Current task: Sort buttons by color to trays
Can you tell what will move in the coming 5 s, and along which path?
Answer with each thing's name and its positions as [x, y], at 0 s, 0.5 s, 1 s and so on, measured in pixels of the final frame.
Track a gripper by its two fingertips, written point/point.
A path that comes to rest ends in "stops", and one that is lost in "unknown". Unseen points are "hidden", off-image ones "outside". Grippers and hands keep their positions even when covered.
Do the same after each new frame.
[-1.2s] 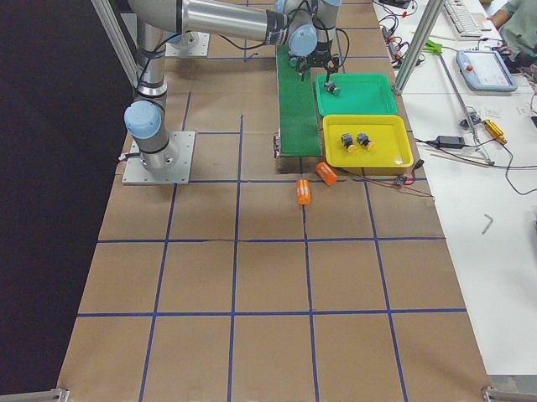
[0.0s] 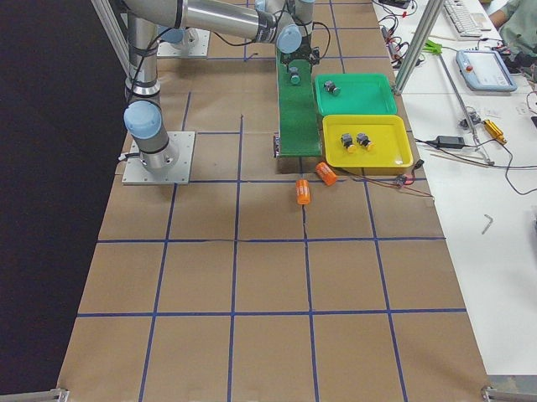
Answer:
green push button: [294, 76] [296, 84] [298, 91] [299, 99] [315, 92] [332, 86] [342, 100] stops
robot's right gripper: [289, 71]/[310, 72] [284, 74]/[304, 74] [286, 90]/[306, 88] [291, 97]/[309, 95] [303, 98]/[313, 97] [329, 83]/[338, 81] [342, 88]/[354, 85] [337, 80]/[358, 74] [319, 56]/[340, 61] [303, 48]/[312, 62] [291, 41]/[294, 57]

